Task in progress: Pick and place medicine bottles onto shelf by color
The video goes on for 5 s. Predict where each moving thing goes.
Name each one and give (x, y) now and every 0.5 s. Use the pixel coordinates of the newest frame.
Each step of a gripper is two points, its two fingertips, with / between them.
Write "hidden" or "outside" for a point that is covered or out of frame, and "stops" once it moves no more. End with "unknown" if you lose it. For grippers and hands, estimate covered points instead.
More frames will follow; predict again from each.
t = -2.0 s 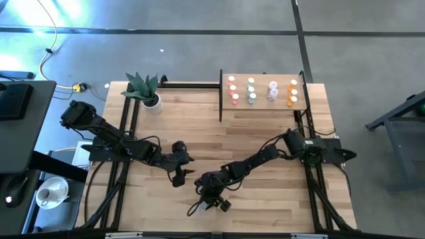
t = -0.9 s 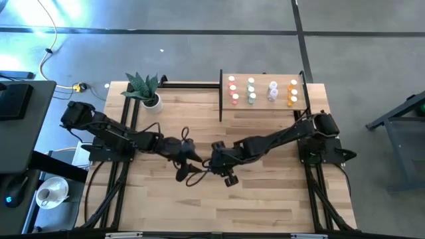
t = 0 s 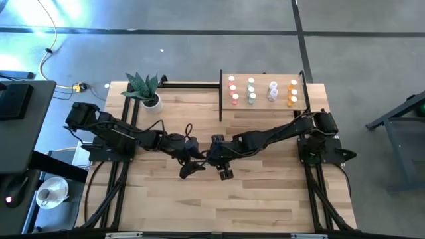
lavender medicine bottle with white cap: hidden hidden hidden (217, 153) (220, 153) (222, 152) (223, 151) (226, 151) (237, 137) (256, 114) hidden
robot's left gripper: (206, 161)/(205, 169) (207, 162)/(206, 167) (208, 160)/(207, 166) (215, 153)/(214, 159) (221, 152)/(219, 159) (222, 151)/(221, 158) (225, 149)/(223, 156) (225, 148)/(224, 156) (225, 141)/(224, 154) (220, 144)/(219, 157) (218, 149)/(216, 163)
robot's right gripper: (212, 164)/(210, 158) (212, 165)/(211, 159) (214, 166)/(212, 157) (222, 158)/(221, 147) (225, 160)/(222, 148) (226, 156)/(225, 144) (226, 156)/(225, 145) (226, 154)/(226, 147) (231, 146)/(232, 139) (251, 118)/(254, 112) (271, 102)/(276, 99)

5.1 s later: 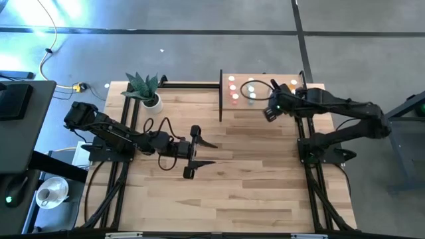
robot's right gripper: (273, 103)/(278, 100) (273, 102)/(278, 100) (273, 101)/(278, 99) (272, 102)/(279, 99) (272, 101)/(279, 98) (277, 100)/(284, 97) (282, 115)/(289, 111) (280, 121)/(286, 117) (281, 114)/(288, 110) (284, 110)/(291, 107) (285, 109)/(292, 106)

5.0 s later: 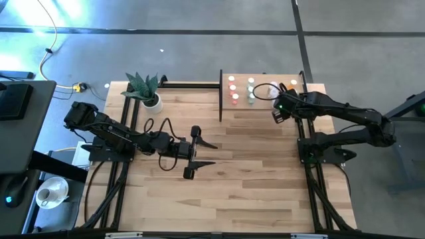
robot's left gripper: (218, 149)/(216, 163) (218, 149)/(216, 163) (218, 149)/(216, 163) (214, 149)/(212, 162) (189, 144)/(187, 156) (176, 145)/(174, 156) (171, 136)/(171, 148) (167, 128)/(168, 139) (166, 123)/(169, 133) (168, 126)/(169, 136) (169, 126)/(170, 136)
robot's right gripper: (285, 109)/(292, 106) (278, 109)/(285, 106) (281, 106)/(288, 103) (278, 111)/(285, 108) (270, 118)/(275, 113) (258, 140)/(259, 133) (262, 133)/(264, 126) (264, 129)/(267, 123) (269, 124)/(272, 118) stops

